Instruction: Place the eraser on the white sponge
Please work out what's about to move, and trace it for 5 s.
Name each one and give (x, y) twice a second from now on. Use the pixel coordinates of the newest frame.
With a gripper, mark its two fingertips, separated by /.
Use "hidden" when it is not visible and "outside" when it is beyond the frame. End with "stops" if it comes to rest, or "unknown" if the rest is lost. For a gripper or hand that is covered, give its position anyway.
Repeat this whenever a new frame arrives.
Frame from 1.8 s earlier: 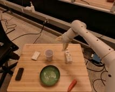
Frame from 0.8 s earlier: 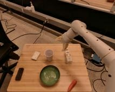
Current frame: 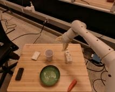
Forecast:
robot's right gripper: (62, 52)/(56, 42) (62, 52)/(56, 42) (58, 51)/(51, 42) (47, 56)/(39, 48) (40, 60)/(29, 54) (40, 61)/(29, 54) (36, 63)/(25, 58) (31, 68)/(19, 64) (28, 71)/(15, 68) (28, 71)/(15, 69) (27, 74)/(15, 72)

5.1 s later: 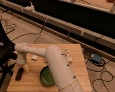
black eraser: (19, 74) (19, 74) (20, 73) (23, 67) (28, 60) (29, 58) (32, 54) (33, 53) (34, 54) (34, 54) (35, 55)
robot's right gripper: (27, 74)/(14, 73) (24, 77)/(15, 75) (21, 74)/(20, 74) (24, 68)/(23, 68) (30, 59)/(29, 59) (30, 59)/(30, 58) (34, 55)/(34, 54) (35, 54)/(34, 54) (37, 56)/(34, 52) (39, 58)/(33, 51) (39, 58)/(33, 51)

